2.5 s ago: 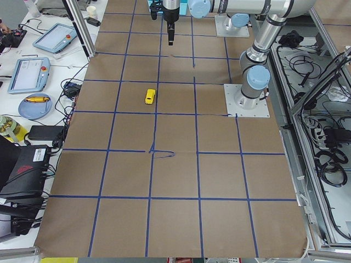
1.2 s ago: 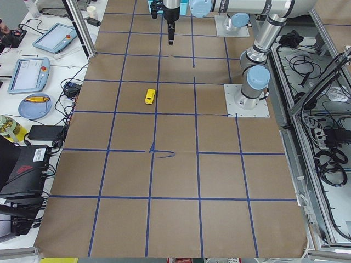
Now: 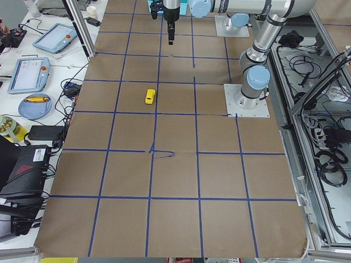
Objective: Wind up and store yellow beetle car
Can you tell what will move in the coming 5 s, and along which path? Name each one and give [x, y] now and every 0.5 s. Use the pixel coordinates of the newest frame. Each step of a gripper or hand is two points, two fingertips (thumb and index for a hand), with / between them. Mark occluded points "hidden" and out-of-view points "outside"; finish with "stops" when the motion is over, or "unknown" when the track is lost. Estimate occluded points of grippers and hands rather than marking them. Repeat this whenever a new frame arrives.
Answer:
robot's left gripper: [171, 45]/[170, 34] [171, 45]/[170, 34] [171, 45]/[170, 34] [167, 48]/[171, 37] [155, 64]/[167, 56] [149, 83]/[163, 81] [142, 89]/[156, 92] [143, 93]/[156, 95] [145, 94]/[156, 95] [147, 95]/[153, 96] [147, 95]/[153, 95]

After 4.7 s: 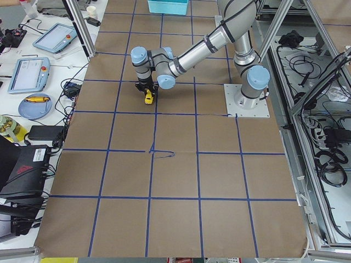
yellow beetle toy car: [149, 96] [149, 96] [149, 97] [149, 98] [149, 100] [149, 101] [149, 103] [149, 105] [149, 106] [148, 108] [148, 110]
robot's left gripper: [147, 95]/[153, 96] [147, 95]/[153, 95] [147, 95]/[153, 96] [147, 97]/[153, 97] [147, 98]/[153, 98] [147, 100]/[153, 100] [146, 102]/[153, 102] [146, 103]/[152, 103] [146, 105]/[152, 105] [146, 108]/[153, 108] [146, 109]/[152, 110]

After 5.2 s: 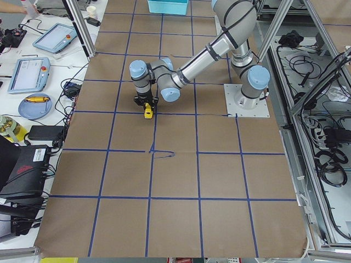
yellow beetle toy car: [148, 111] [149, 108] [149, 105] [152, 86] [156, 51] [157, 40] [157, 36] stops
operator's hand: [26, 9]/[30, 11] [26, 8]/[29, 11] [26, 8]/[29, 11] [26, 8]/[29, 11] [27, 8]/[30, 11] [27, 8]/[31, 11] [29, 7]/[35, 9] [28, 11]/[35, 11] [20, 22]/[25, 22] [11, 33]/[15, 32] [12, 33]/[17, 32]
robot's left gripper: [146, 110]/[152, 110] [146, 109]/[153, 110] [141, 108]/[155, 109] [141, 107]/[156, 108] [144, 99]/[158, 97] [151, 76]/[163, 69] [161, 54]/[169, 45] [166, 41]/[167, 30] [169, 36]/[169, 25] stops
robot's right gripper: outside outside outside outside outside outside outside outside outside [166, 6]/outside [164, 20]/[155, 15]

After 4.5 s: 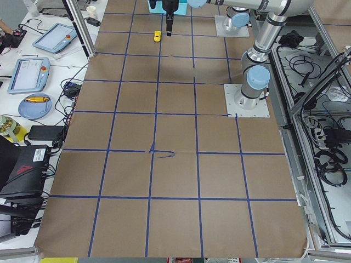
robot's right gripper: [166, 7]/outside [164, 20]/[155, 15] [163, 30]/[152, 27] [162, 36]/[151, 33] [162, 39]/[153, 37] [160, 38]/[155, 37] [160, 20]/[155, 18] outside outside outside [170, 2]/[165, 2]

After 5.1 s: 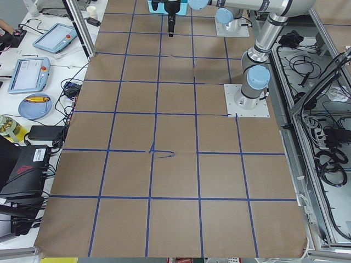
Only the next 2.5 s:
robot's right gripper: [170, 2]/[165, 2] outside outside outside outside outside

